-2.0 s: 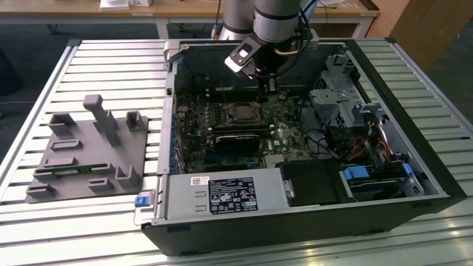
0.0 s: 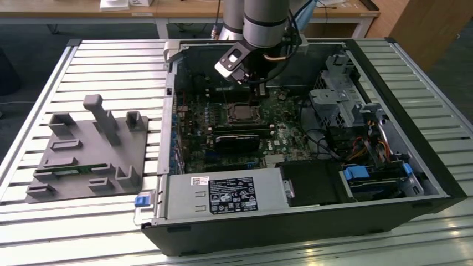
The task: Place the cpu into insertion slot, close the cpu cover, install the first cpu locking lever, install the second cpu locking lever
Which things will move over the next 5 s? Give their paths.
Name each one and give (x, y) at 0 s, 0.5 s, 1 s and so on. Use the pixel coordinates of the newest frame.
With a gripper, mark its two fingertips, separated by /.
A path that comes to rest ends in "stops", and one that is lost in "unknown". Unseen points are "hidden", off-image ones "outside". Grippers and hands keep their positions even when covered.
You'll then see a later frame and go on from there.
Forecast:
metal CPU socket cover: (252, 104) (246, 109) stops
gripper: (253, 109)/(253, 109) (250, 110)/(250, 109) (247, 111)/(247, 111) (245, 112)/(245, 112) (242, 113)/(242, 113) (240, 114)/(240, 114) (237, 115)/(237, 114) stops

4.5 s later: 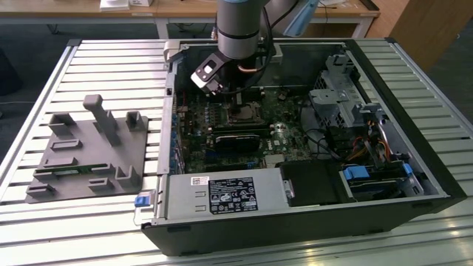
gripper: (234, 116)/(234, 116) (235, 114)/(235, 114) (238, 114)/(238, 114) (241, 114)/(241, 113) (243, 114)/(243, 113) (243, 113)/(243, 113) (243, 112)/(243, 112) (243, 111)/(243, 111) (244, 110)/(244, 110) (244, 108)/(244, 108) (244, 106)/(244, 106)

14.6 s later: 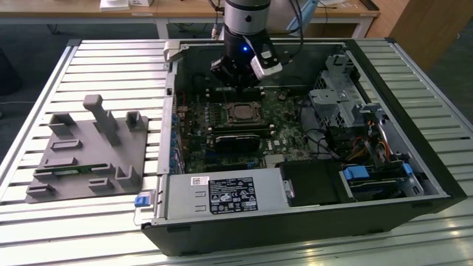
gripper: (238, 102)/(237, 102) (233, 102)/(233, 102) (227, 103)/(227, 103) (222, 103)/(222, 103) (220, 102)/(220, 102) (219, 100)/(218, 100) (218, 97)/(218, 97) stops

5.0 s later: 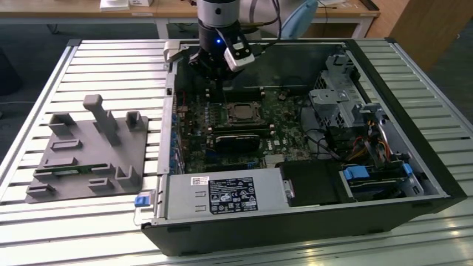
thin metal CPU locking lever: (225, 93) (224, 93) (225, 93) (227, 92) (233, 95) (238, 97) stops
gripper: (219, 95)/(219, 95) (217, 95)/(216, 95) (218, 94)/(218, 94) (224, 94)/(223, 94) (232, 94)/(232, 94) (237, 93)/(237, 93) (237, 94)/(237, 94) (238, 95)/(238, 95) stops

